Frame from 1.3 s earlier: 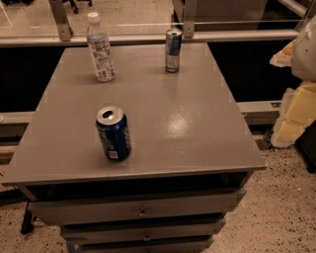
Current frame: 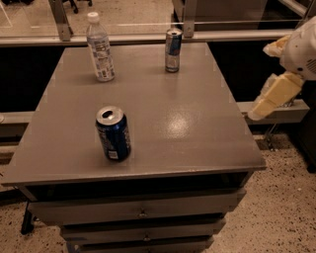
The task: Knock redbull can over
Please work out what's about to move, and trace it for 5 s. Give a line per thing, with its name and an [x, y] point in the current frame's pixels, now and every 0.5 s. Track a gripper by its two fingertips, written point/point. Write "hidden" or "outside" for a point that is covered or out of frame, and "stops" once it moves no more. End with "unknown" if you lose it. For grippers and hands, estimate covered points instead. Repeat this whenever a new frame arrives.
Red Bull can: [173, 50] [173, 50] [173, 50] [173, 50] [173, 50] [173, 50] [173, 50] [173, 50] [172, 51] [146, 68] [137, 74]
robot gripper: [252, 116]/[265, 49] [222, 95]/[241, 44] [193, 74]/[217, 38] [190, 73]/[215, 38] [178, 69]/[207, 37] [166, 65]/[197, 35] [162, 62]/[192, 33] [158, 60]/[185, 34] [154, 62]/[177, 37] [144, 60]/[162, 37] [151, 61]/[168, 34]

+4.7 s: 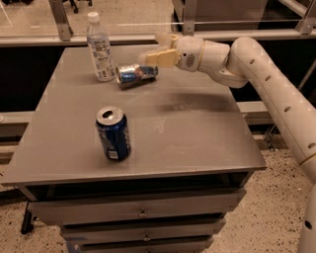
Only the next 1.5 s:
robot gripper: [141, 59]/[157, 37] [156, 62]/[173, 33] [171, 65]/[190, 30] [181, 67]/[201, 28]

